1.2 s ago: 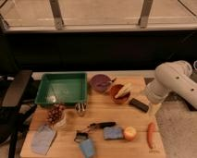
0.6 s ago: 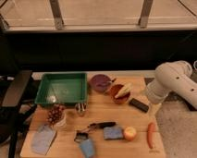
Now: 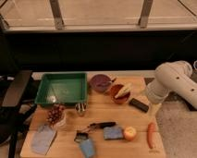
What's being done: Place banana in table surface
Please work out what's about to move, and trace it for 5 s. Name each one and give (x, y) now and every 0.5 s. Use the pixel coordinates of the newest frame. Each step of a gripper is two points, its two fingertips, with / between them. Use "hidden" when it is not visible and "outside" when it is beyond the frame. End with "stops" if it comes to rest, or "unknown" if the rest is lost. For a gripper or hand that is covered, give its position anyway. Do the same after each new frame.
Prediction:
peeled yellow banana: (124, 91) (124, 91) (124, 91) (124, 91) (124, 91) (124, 91) (124, 91) (125, 91) (122, 94) (114, 102) (107, 108)
robot's right gripper: (150, 116)/(137, 97) (150, 116)/(137, 97) (150, 115)/(137, 96) (142, 102)/(130, 86) (131, 97)/(120, 83) (129, 97)/(118, 84) (131, 94)/(126, 88) (131, 91)/(130, 90) (130, 88)/(129, 87) (120, 95)/(119, 94) (113, 102)/(110, 100)

